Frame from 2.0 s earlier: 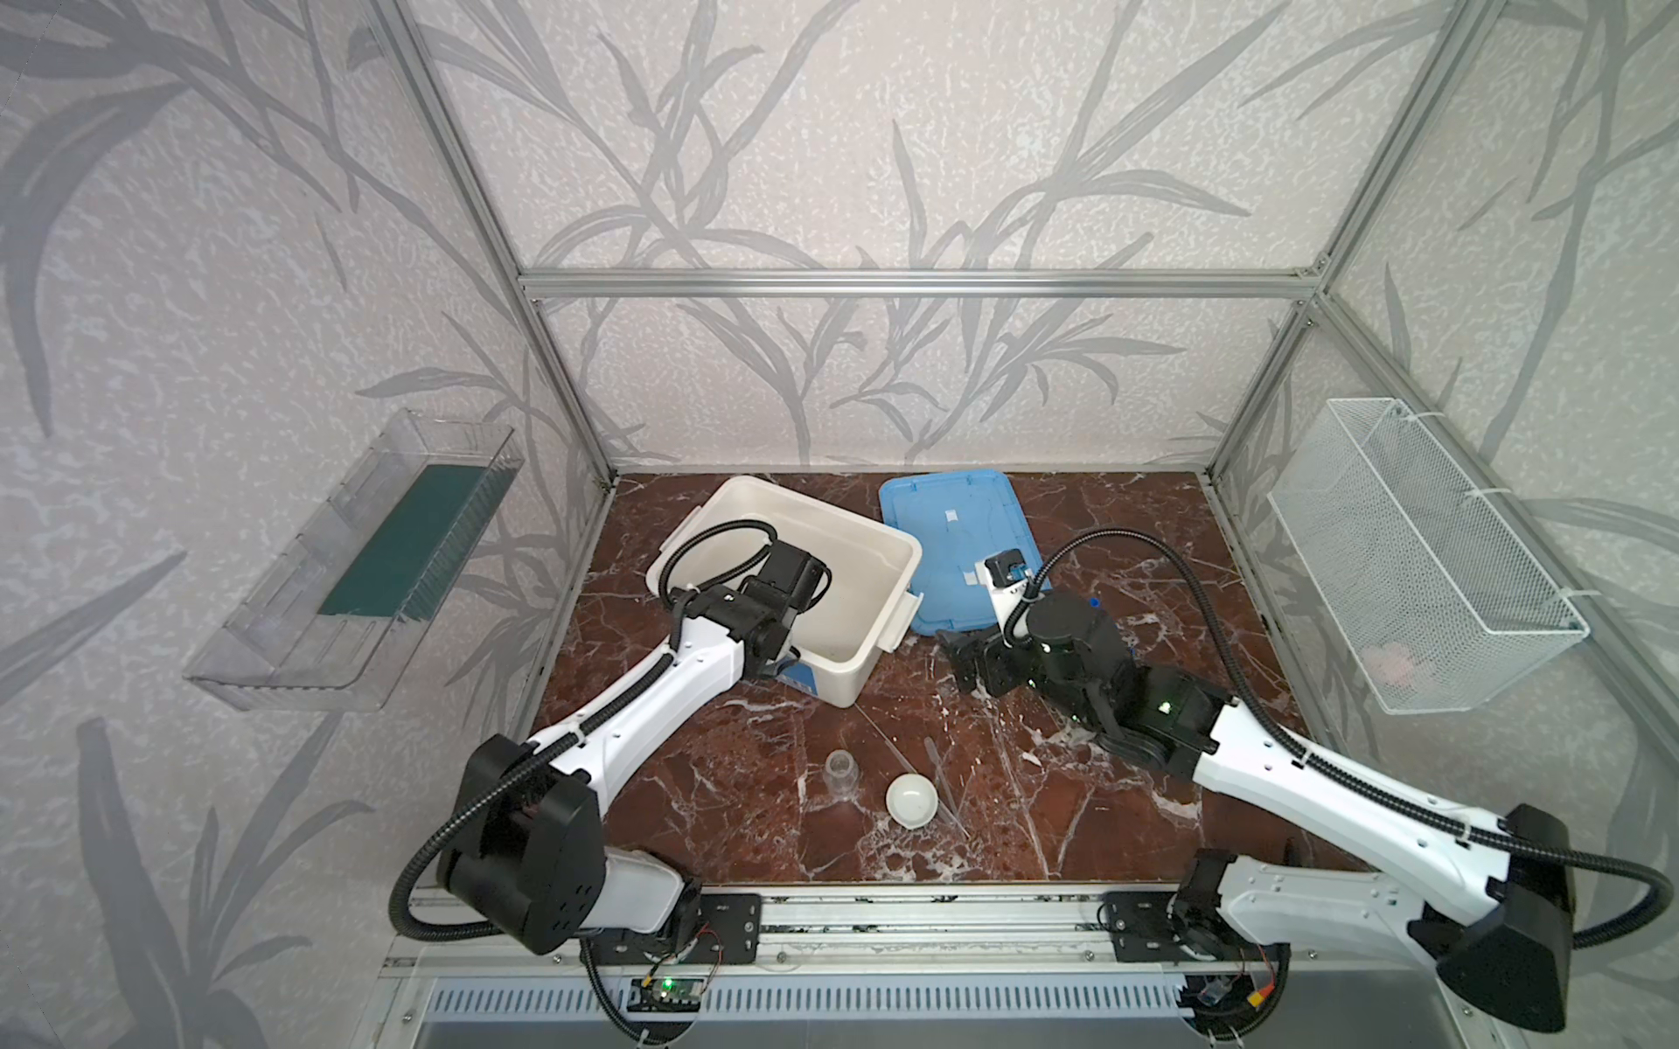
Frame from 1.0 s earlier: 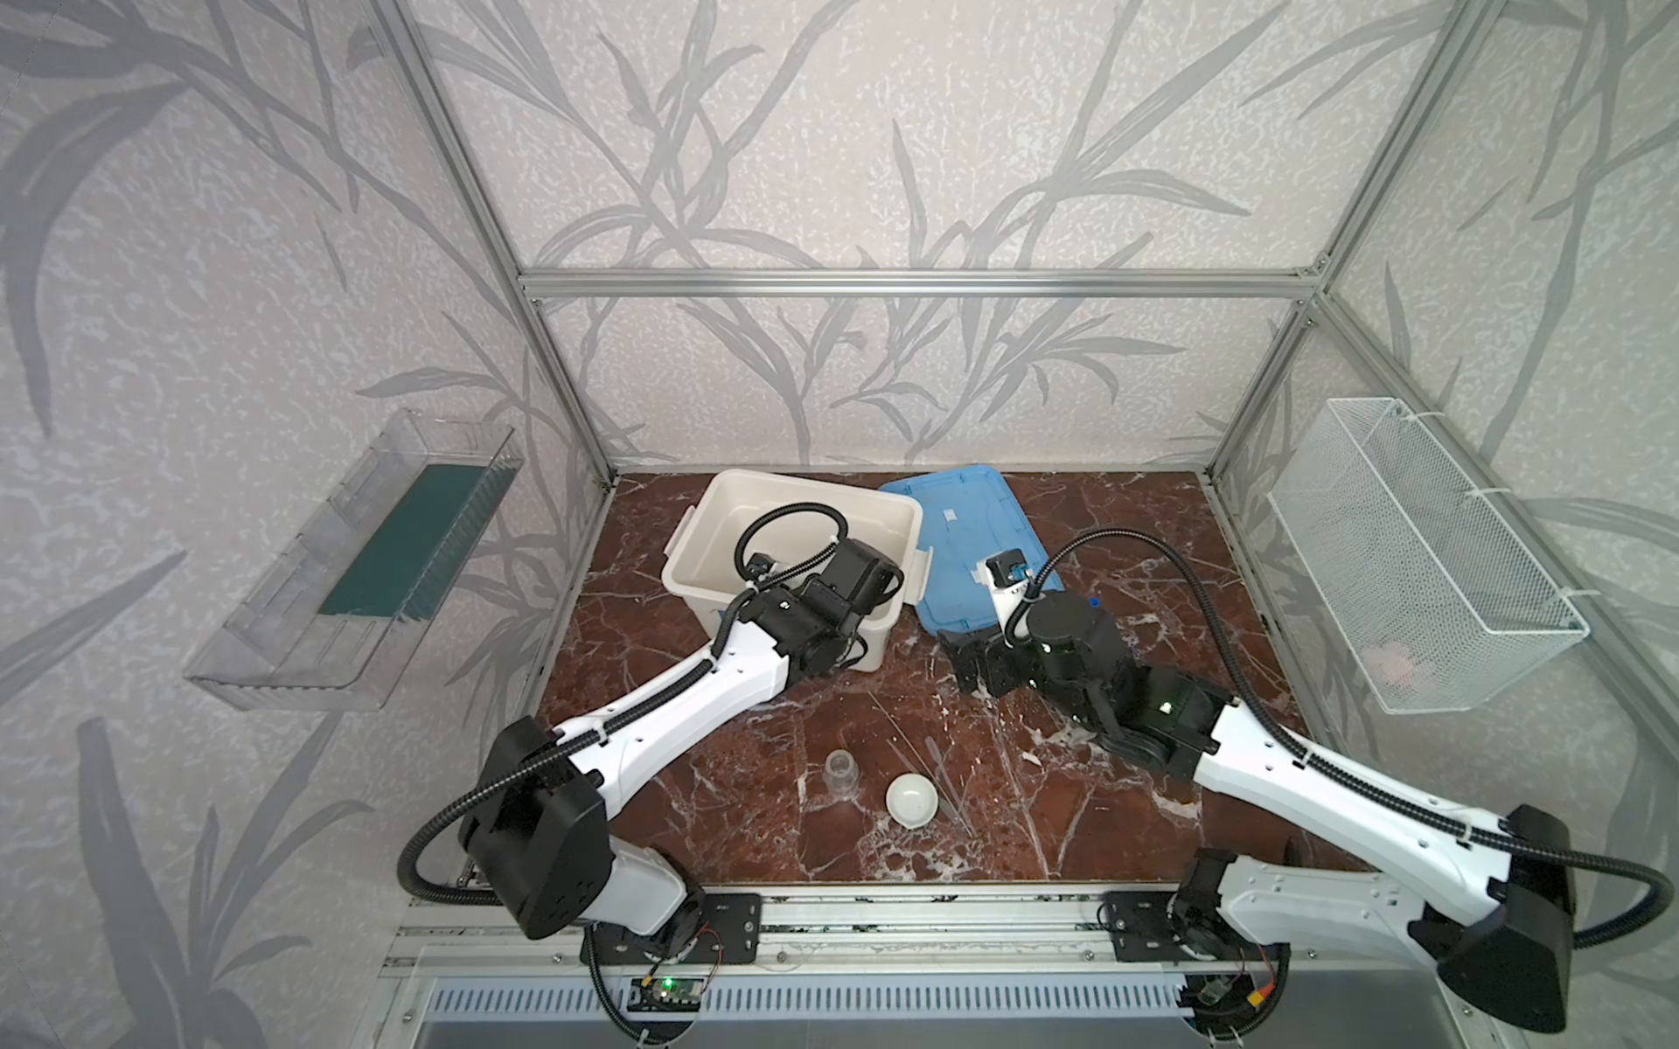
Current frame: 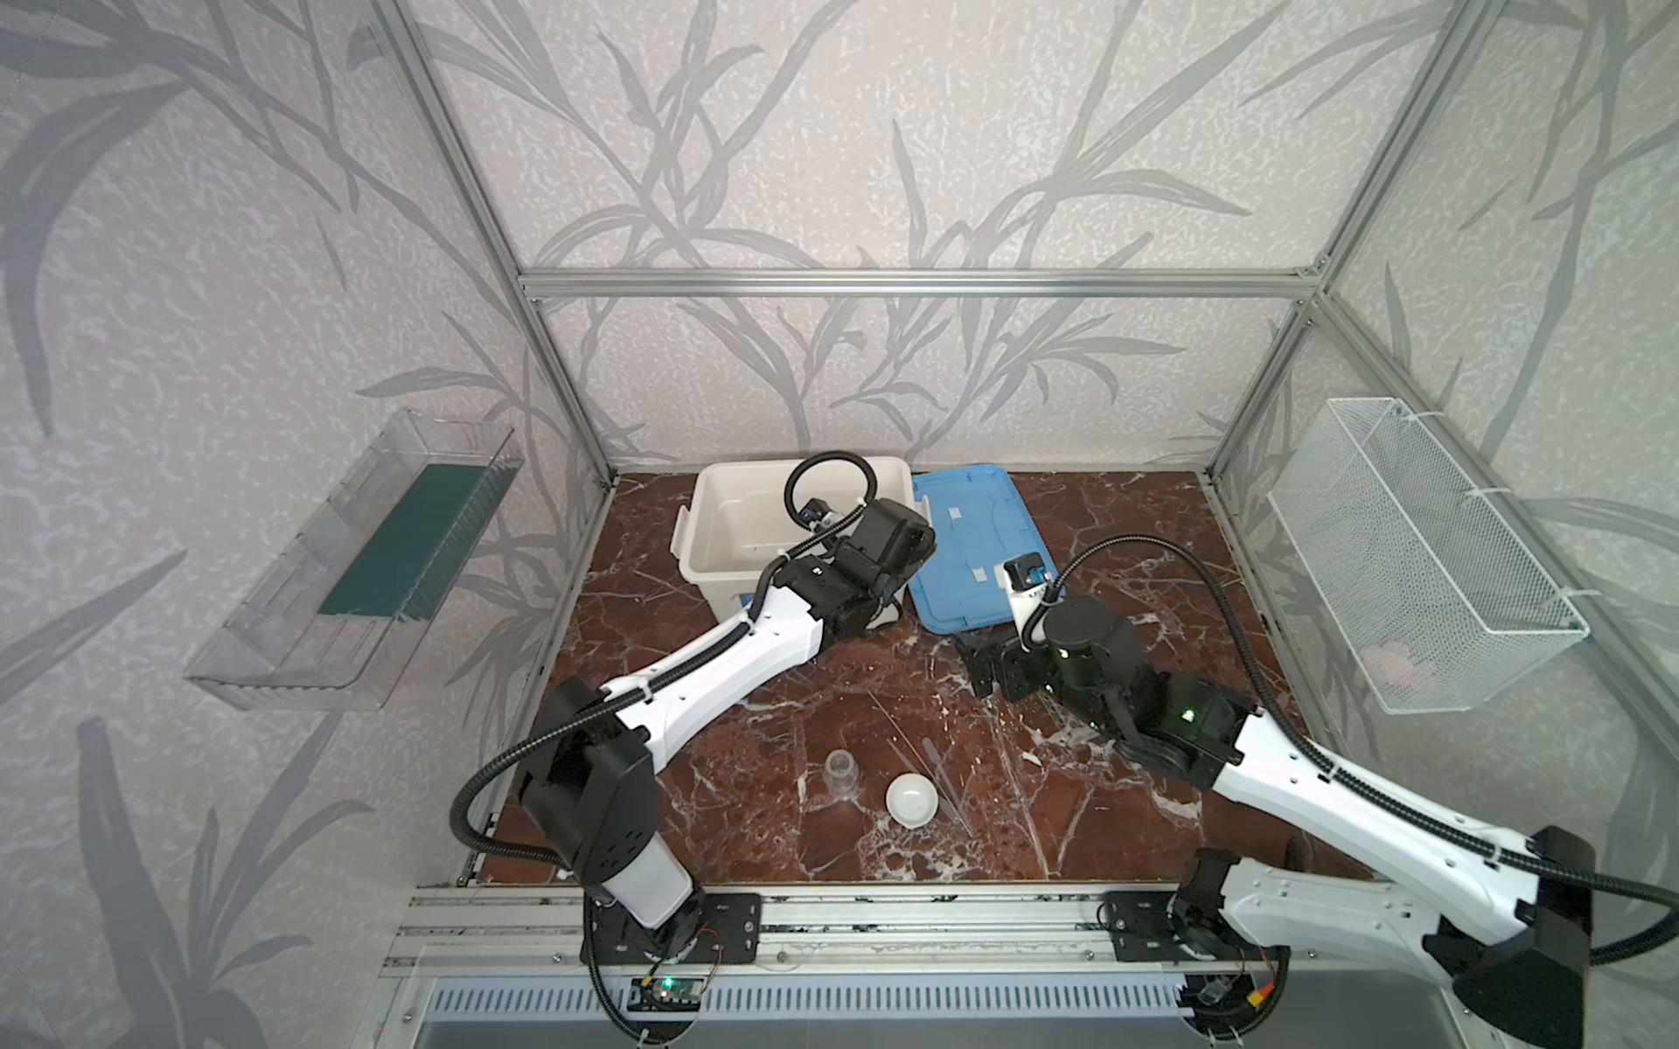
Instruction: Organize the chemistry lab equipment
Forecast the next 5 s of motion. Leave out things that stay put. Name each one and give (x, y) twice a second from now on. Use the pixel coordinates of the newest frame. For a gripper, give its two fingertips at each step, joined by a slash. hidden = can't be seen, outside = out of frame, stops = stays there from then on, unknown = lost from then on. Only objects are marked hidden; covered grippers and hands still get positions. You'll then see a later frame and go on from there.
small glass flask: (839, 774) (839, 774) (839, 774) hidden hidden hidden hidden hidden hidden (766, 545) (766, 543)
robot's left gripper: (866, 580)/(911, 532) (860, 613)/(922, 588) (807, 735)/(878, 741) (807, 763)/(866, 770) (820, 771)/(864, 775) (825, 775)/(855, 779) (835, 697)/(867, 699) (772, 554)/(803, 551) (761, 497)/(789, 493) (751, 525)/(777, 521) (757, 535)/(782, 529)
robot's right gripper: (957, 636)/(1024, 605) (992, 658)/(1057, 628) (952, 734)/(1002, 689) (946, 740)/(998, 699) (946, 739)/(999, 699) (948, 738)/(1002, 698) (917, 706)/(963, 665) (854, 606)/(910, 572) (813, 528)/(874, 510) (802, 536)/(858, 519) (801, 535)/(855, 519)

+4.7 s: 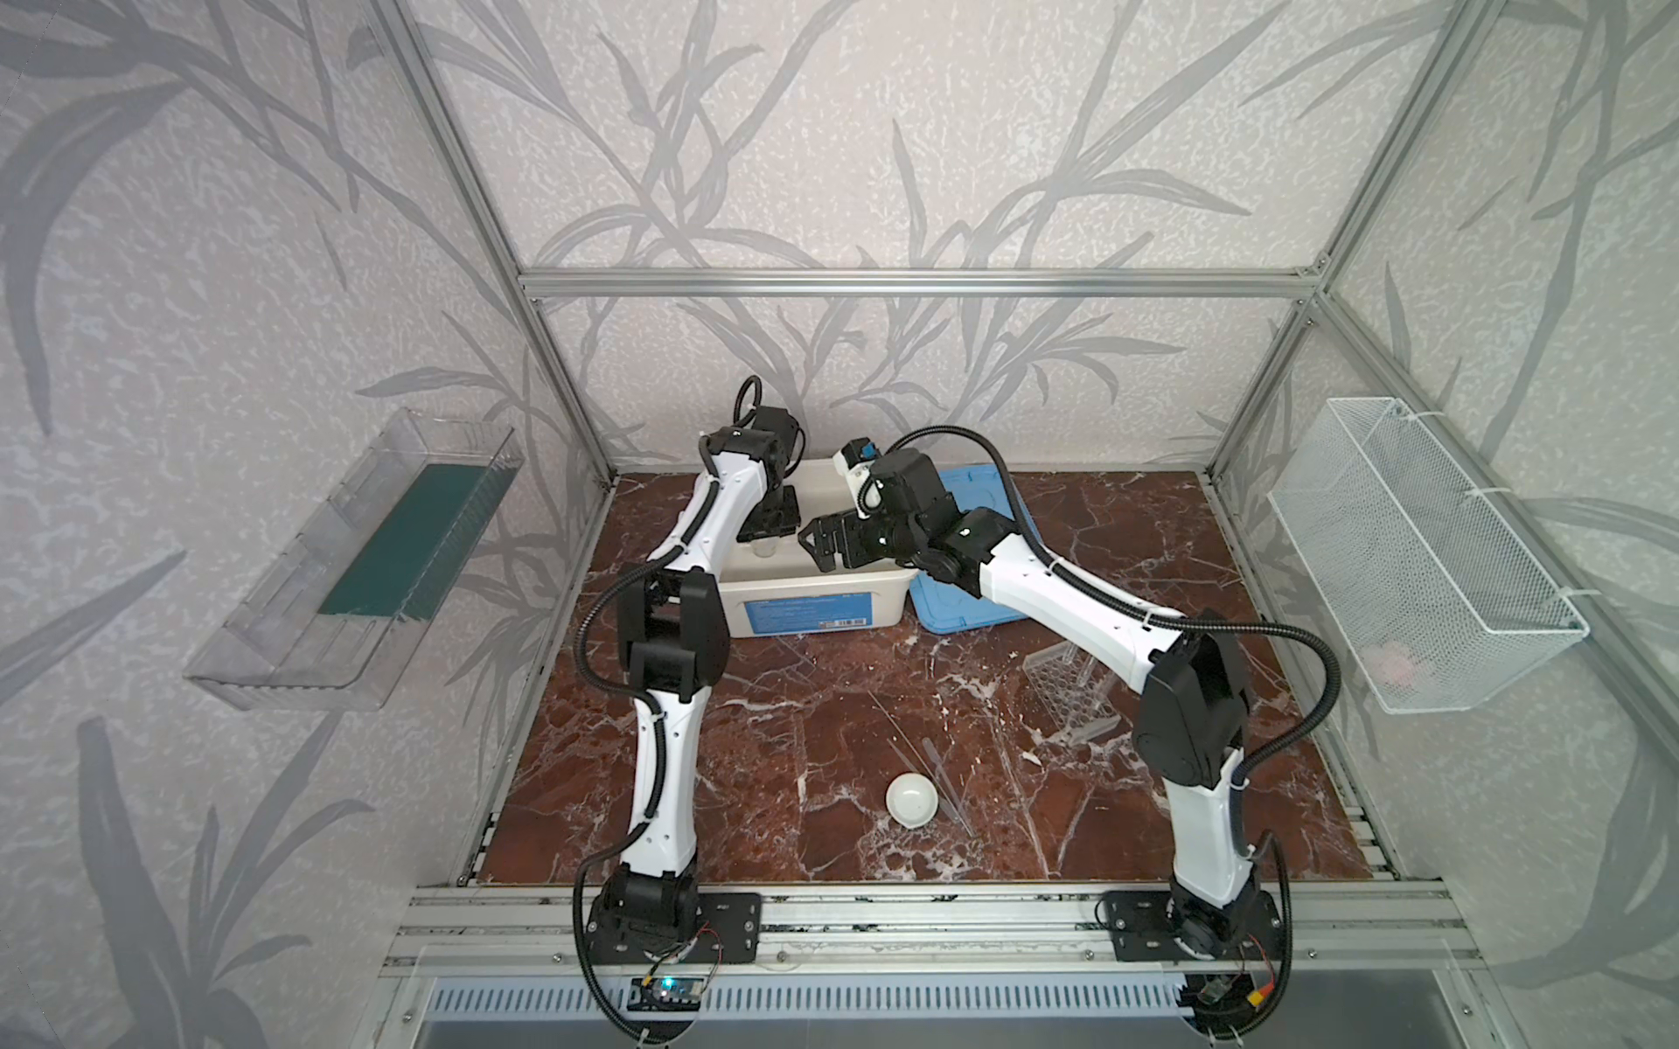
robot's left gripper: (753, 538)/(779, 534) (761, 533)/(785, 527) (759, 552)/(783, 544) (763, 561)/(787, 554) (770, 573)/(794, 566) (759, 572)/(798, 560) (741, 533)/(801, 516) (764, 528)/(837, 521) (846, 706)/(918, 714) (865, 787)/(936, 794) (874, 796)/(940, 804)
robot's right gripper: (801, 536)/(856, 519) (802, 538)/(856, 523) (816, 542)/(869, 531) (813, 544)/(865, 534) (814, 545)/(865, 535) (818, 547)/(869, 537) (833, 542)/(886, 531) (905, 580)/(962, 559) (983, 715)/(1034, 682) (1001, 757)/(1050, 719) (999, 764)/(1048, 726)

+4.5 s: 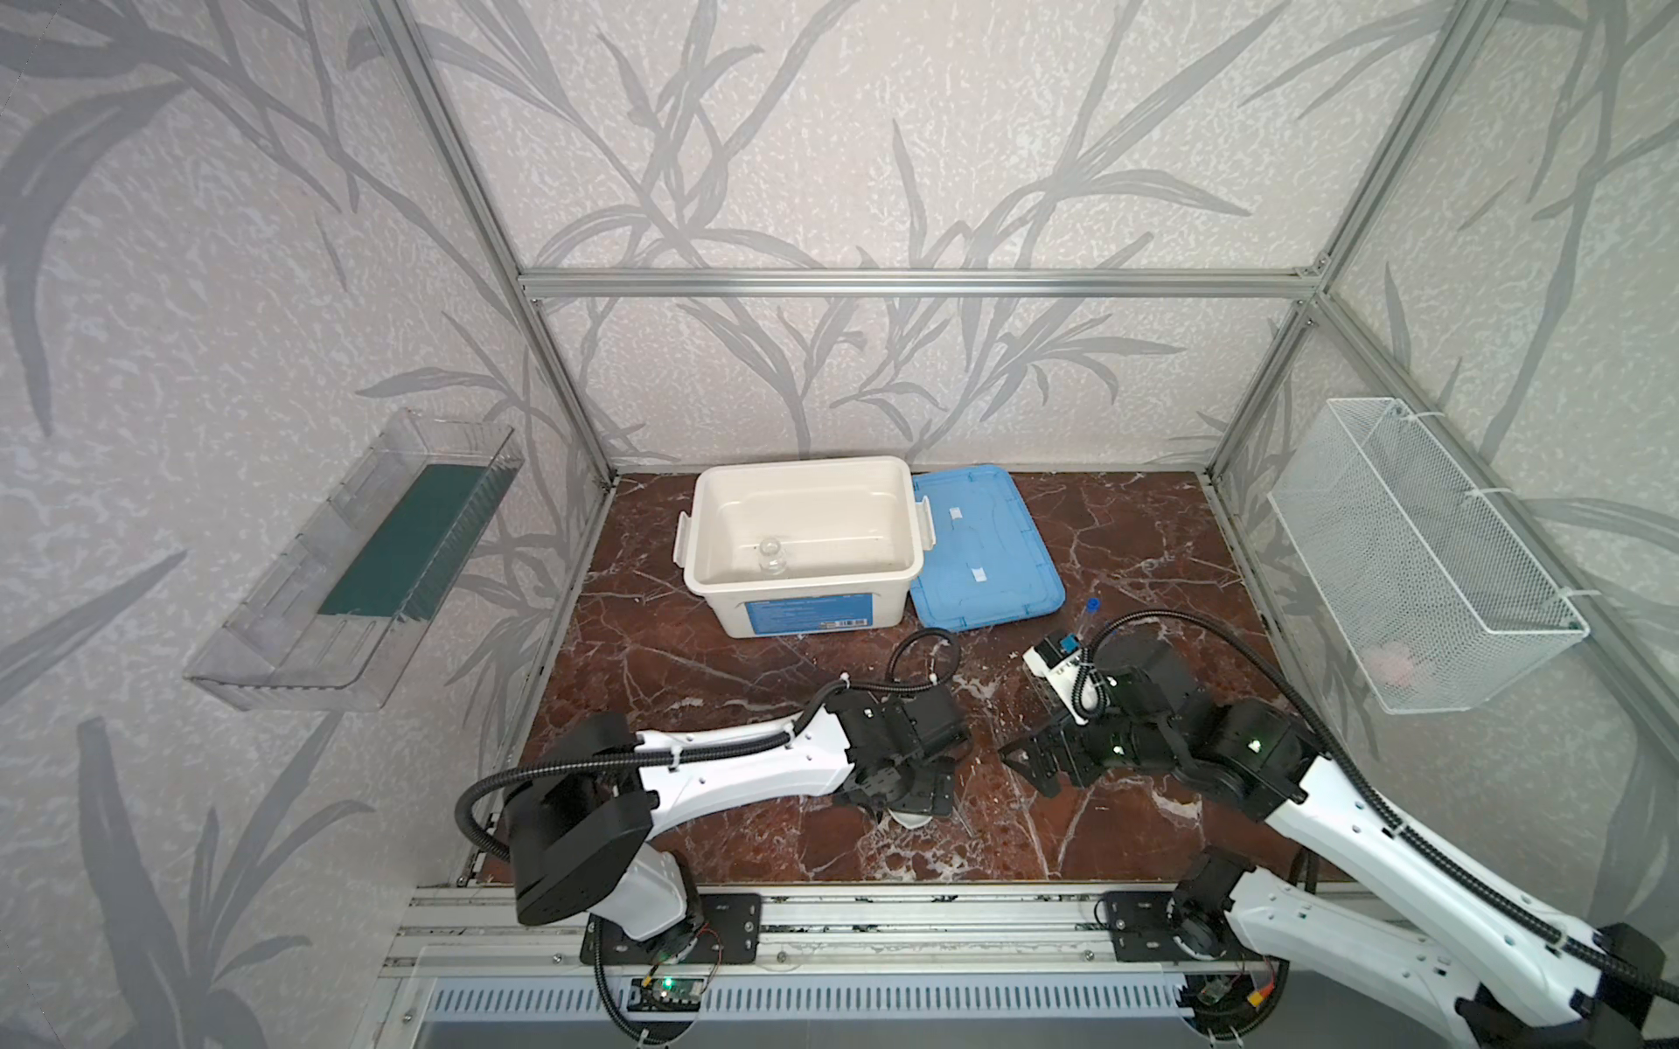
robot's left gripper: (867, 788)/(938, 795) (874, 796)/(940, 805) (862, 810)/(922, 818) (870, 808)/(926, 816) (872, 806)/(917, 814) (871, 802)/(927, 814) (876, 800)/(922, 810) (879, 791)/(924, 800) (856, 730)/(903, 733) (785, 571)/(834, 567) (746, 555)/(790, 547)
robot's right gripper: (1001, 757)/(1050, 719) (999, 764)/(1048, 726) (997, 767)/(1046, 728) (996, 769)/(1045, 729) (996, 768)/(1045, 729) (993, 771)/(1043, 731) (993, 770)/(1043, 731) (993, 771)/(1042, 730) (969, 731)/(1017, 690) (880, 606)/(933, 573) (812, 561)/(866, 528)

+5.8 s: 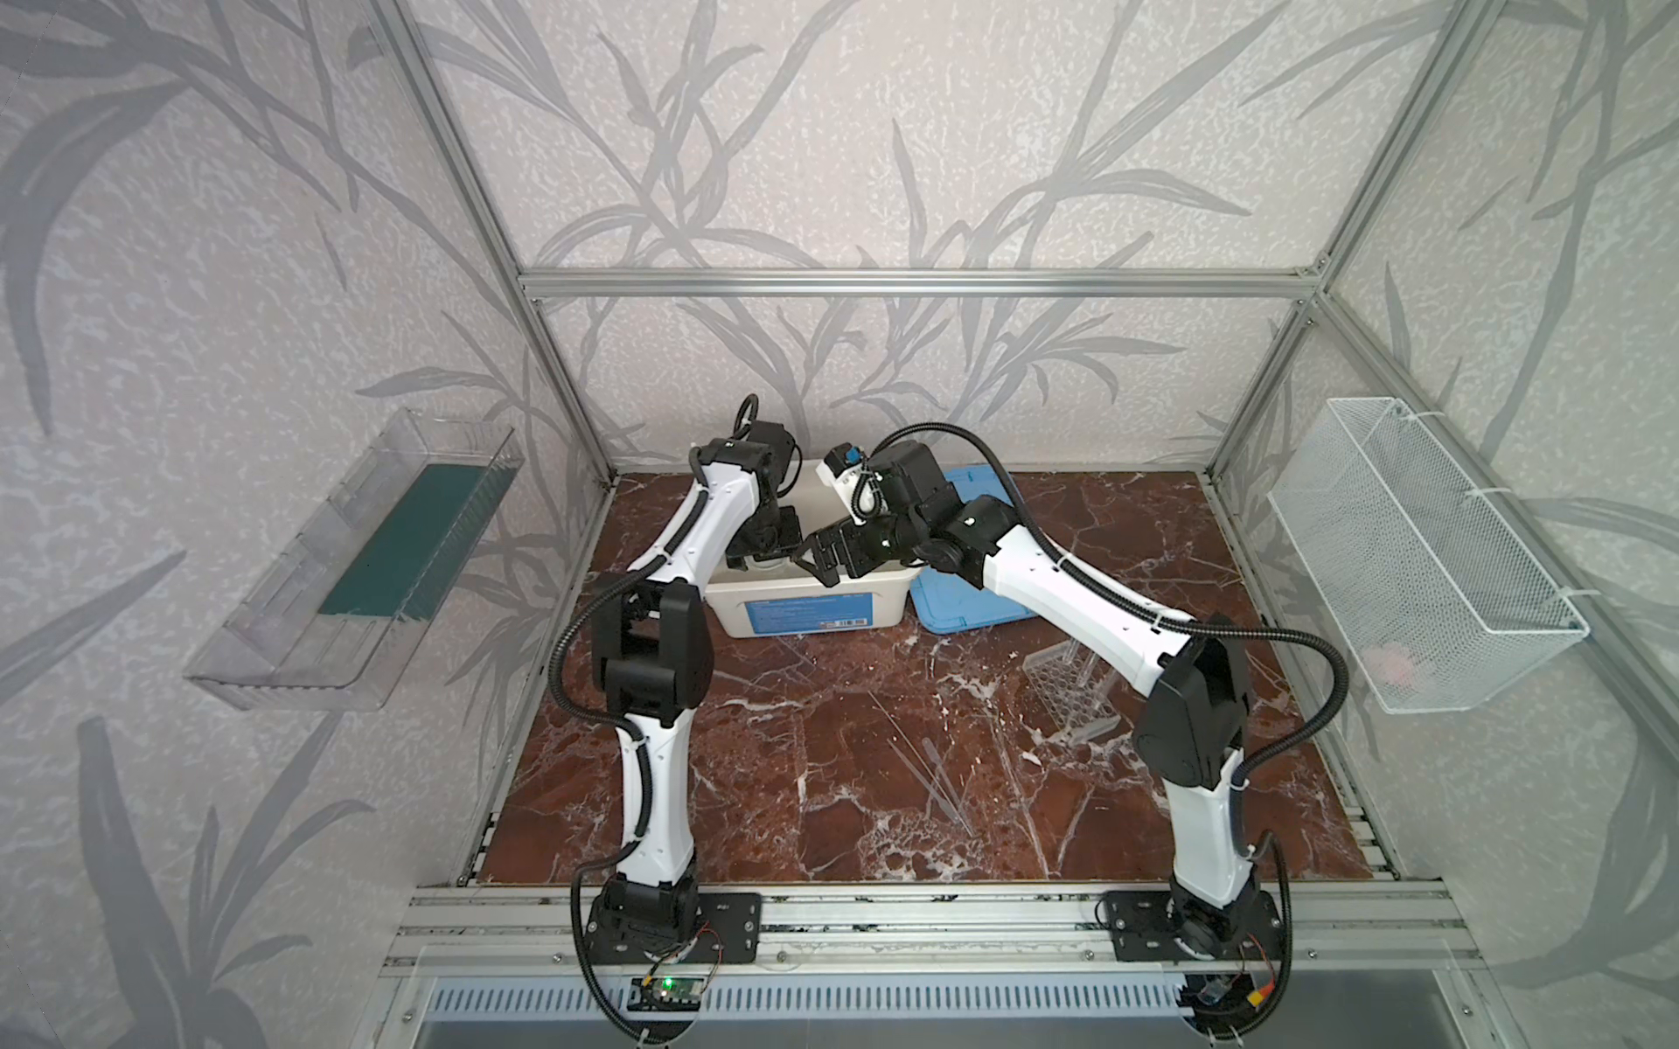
robot's left gripper: (750, 565)/(790, 558) (753, 592)/(791, 584) (756, 603)/(794, 595) (756, 604)/(795, 595) (744, 591)/(796, 579) (727, 540)/(792, 520) (790, 602)/(857, 583) (868, 713)/(901, 683) (903, 733)/(920, 712) (905, 745)/(918, 728) (905, 751)/(915, 737)
robot's right gripper: (794, 557)/(845, 530) (795, 572)/(844, 548) (794, 574)/(843, 551) (795, 573)/(844, 550) (798, 571)/(848, 548) (846, 555)/(900, 528) (951, 634)/(1009, 606) (986, 695)/(1046, 672) (982, 711)/(1039, 688) stops

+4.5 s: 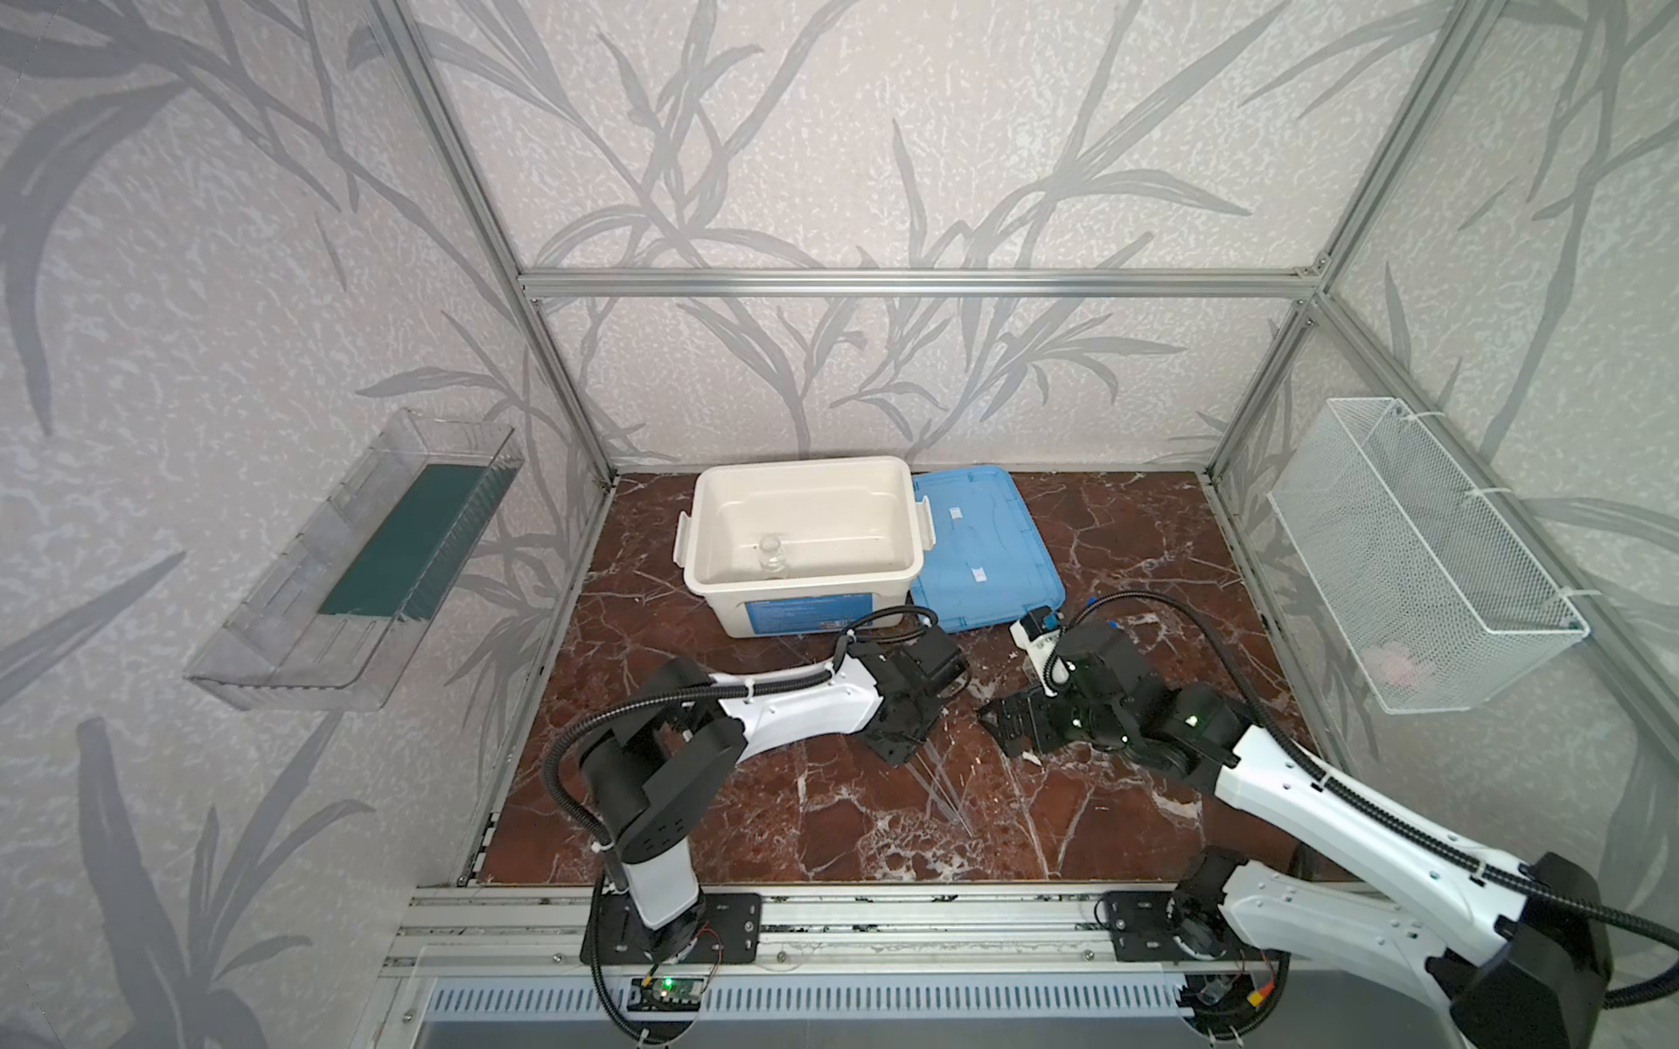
thin metal spatula: (921, 761) (921, 761) (934, 765) (937, 766) (934, 750) (907, 752) (904, 709) (836, 638) (787, 563) hidden hidden
robot's left gripper: (905, 745)/(918, 728) (905, 751)/(915, 737) (908, 751)/(911, 746) (910, 748)/(911, 747) (906, 715)/(906, 714) (883, 716)/(884, 716) (898, 657)/(899, 657) (866, 583)/(868, 583) (839, 502)/(840, 503) (841, 515)/(842, 516) (828, 555)/(828, 556)
robot's right gripper: (980, 716)/(1037, 694) (979, 715)/(1036, 693) (980, 717)/(1038, 695) (981, 714)/(1038, 692) (980, 711)/(1037, 690) (980, 710)/(1038, 690) (982, 696)/(1041, 677) (970, 630)/(1027, 613) (928, 578)/(980, 561) (925, 566)/(975, 555) (914, 551)/(962, 542)

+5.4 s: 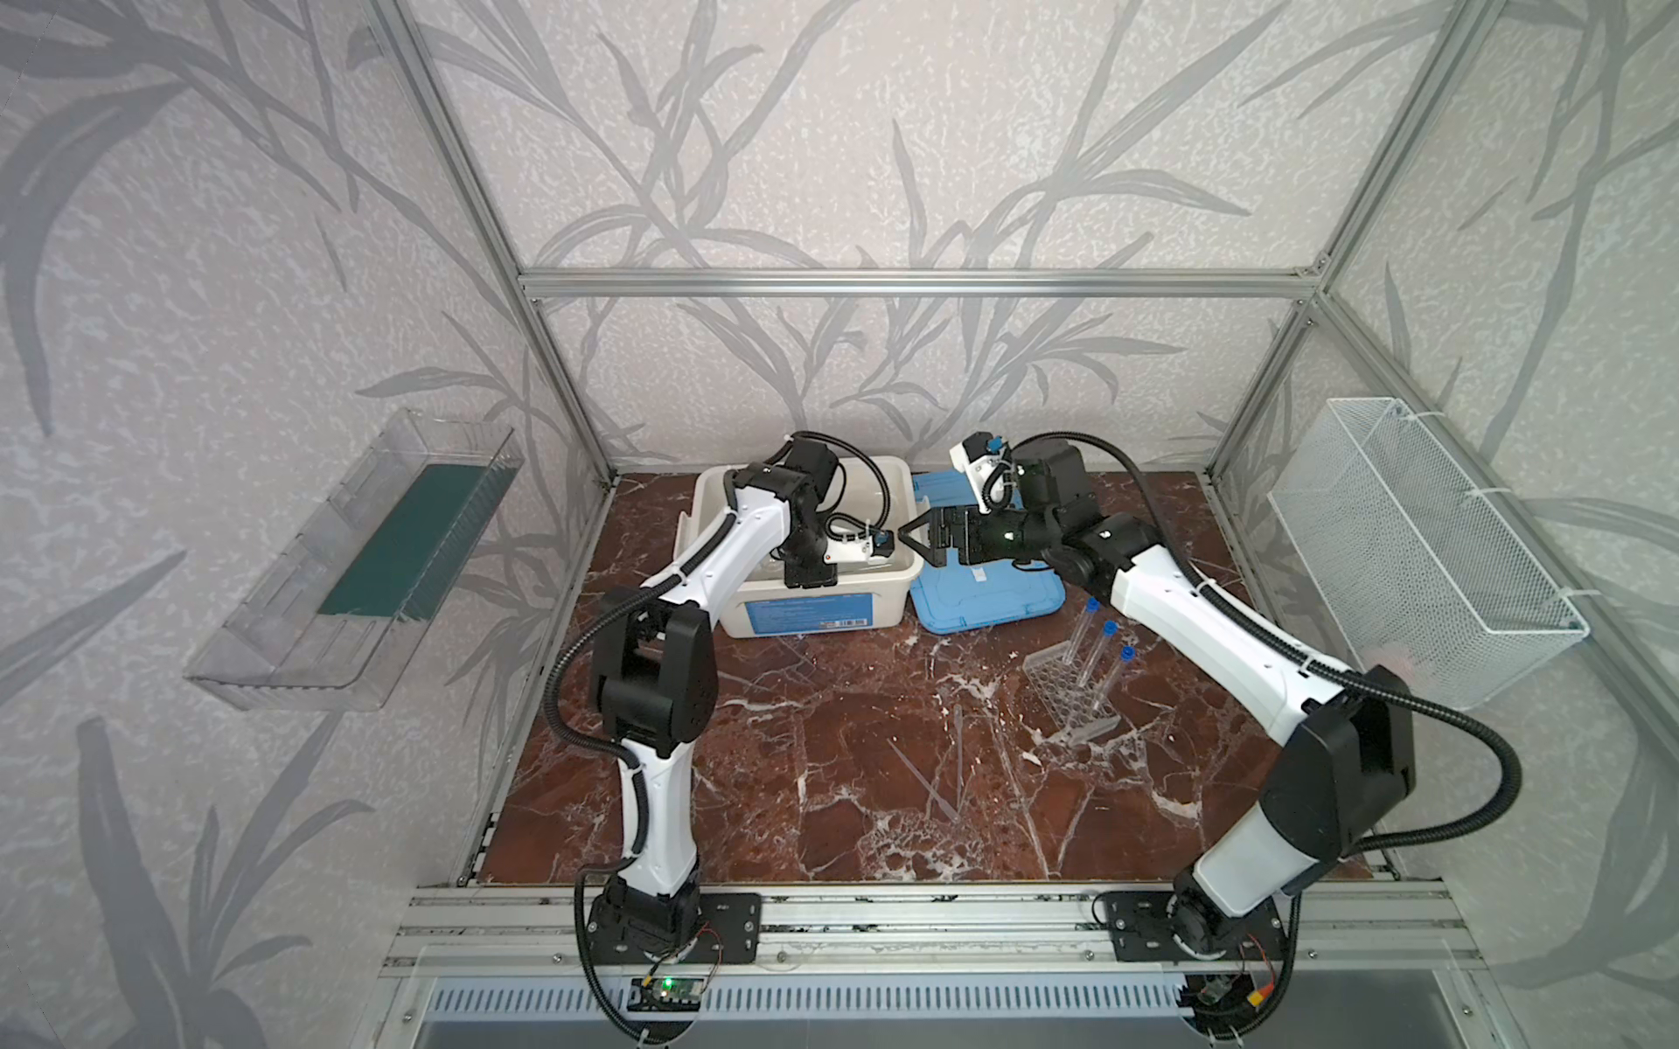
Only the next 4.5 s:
robot's left gripper: (826, 575)/(826, 576) (832, 575)/(832, 576) (833, 570)/(833, 571) (830, 580)/(830, 581) (830, 573)/(830, 578) (829, 556)/(832, 567) (822, 470)/(841, 519) (858, 465)/(913, 524) (866, 642)/(926, 630) (874, 775)/(907, 743)
robot's right gripper: (900, 534)/(946, 529) (892, 544)/(938, 535) (890, 553)/(935, 544) (886, 557)/(930, 549) (887, 559)/(931, 551) (892, 557)/(938, 548) (925, 533)/(979, 518) (988, 614)/(1042, 591) (1000, 709)/(1059, 683) (1011, 727)/(1075, 705)

